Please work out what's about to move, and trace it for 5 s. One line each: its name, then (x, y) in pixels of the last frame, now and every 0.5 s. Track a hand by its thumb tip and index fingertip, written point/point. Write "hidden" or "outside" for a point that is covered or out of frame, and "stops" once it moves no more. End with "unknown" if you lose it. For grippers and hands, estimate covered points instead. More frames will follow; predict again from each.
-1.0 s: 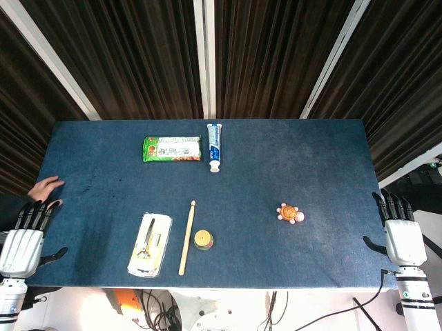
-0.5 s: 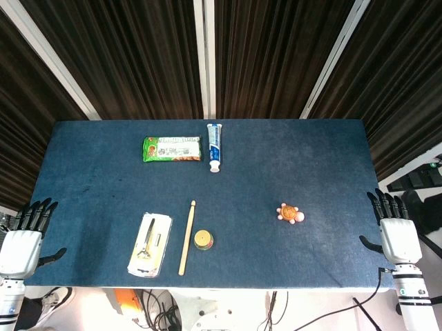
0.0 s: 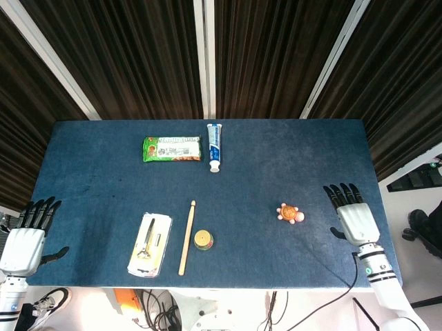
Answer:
orange and pink toy turtle: (290, 214) (288, 213) (285, 214) (284, 216) (290, 213) (298, 212) (297, 212) (297, 212) (298, 212) (298, 212) (301, 210)
right robot hand: (331, 228)/(324, 186) (302, 221)/(291, 192) (293, 220)/(285, 203) (290, 220)/(284, 204) (300, 219)/(292, 195) (307, 220)/(297, 190) (301, 219)/(294, 197) (298, 217)/(293, 201) (300, 219)/(291, 191) (299, 218)/(293, 199) (301, 216)/(298, 200)

